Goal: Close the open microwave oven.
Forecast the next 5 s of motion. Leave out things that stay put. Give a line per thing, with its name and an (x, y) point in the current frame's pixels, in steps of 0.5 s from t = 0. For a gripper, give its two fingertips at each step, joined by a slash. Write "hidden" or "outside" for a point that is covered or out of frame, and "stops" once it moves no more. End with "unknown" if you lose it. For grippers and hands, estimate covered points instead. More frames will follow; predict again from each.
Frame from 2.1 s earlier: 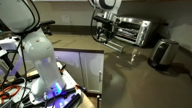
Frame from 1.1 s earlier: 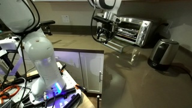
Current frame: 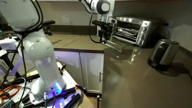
toaster oven glass door: (116, 43) (116, 43) (116, 43) (116, 43) (116, 43) (117, 43) (117, 44) (117, 43) (117, 42) (117, 40) (118, 39)
gripper: (105, 44)/(101, 42) (108, 45)/(107, 45) (113, 45)/(113, 45) (115, 44)/(114, 44) (112, 42)/(112, 42) (108, 43)/(108, 43) (109, 45)/(109, 45) (109, 45)/(109, 45) (111, 43)/(111, 43) (117, 42)/(117, 42) (117, 42)/(117, 42)

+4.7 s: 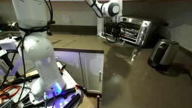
toaster oven glass door: (118, 39) (118, 39) (118, 38) (118, 37) (119, 36) (119, 35) (119, 34) (120, 34) (120, 33) stops
gripper: (117, 42)/(117, 42) (117, 41)/(117, 41) (118, 41)/(118, 41) (119, 39)/(119, 39) (120, 37)/(120, 37) (121, 35)/(121, 35) (122, 34)/(122, 34) (123, 33)/(123, 33) (124, 32)/(124, 32) (125, 31)/(125, 31) (126, 30)/(126, 30)

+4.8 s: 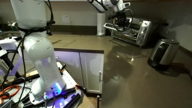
toaster oven glass door: (121, 32) (121, 32) (122, 31) (123, 31) (123, 31) (123, 31) (123, 31) (123, 31) (124, 30) (127, 30) (127, 30)
gripper: (125, 31)/(125, 31) (127, 29)/(127, 29) (129, 27)/(129, 27) (131, 25)/(131, 25) (132, 22)/(132, 22) (128, 23)/(128, 23) (122, 24)/(122, 24) (121, 26)/(121, 26) (126, 26)/(126, 26) (128, 25)/(128, 25) (117, 28)/(117, 28)

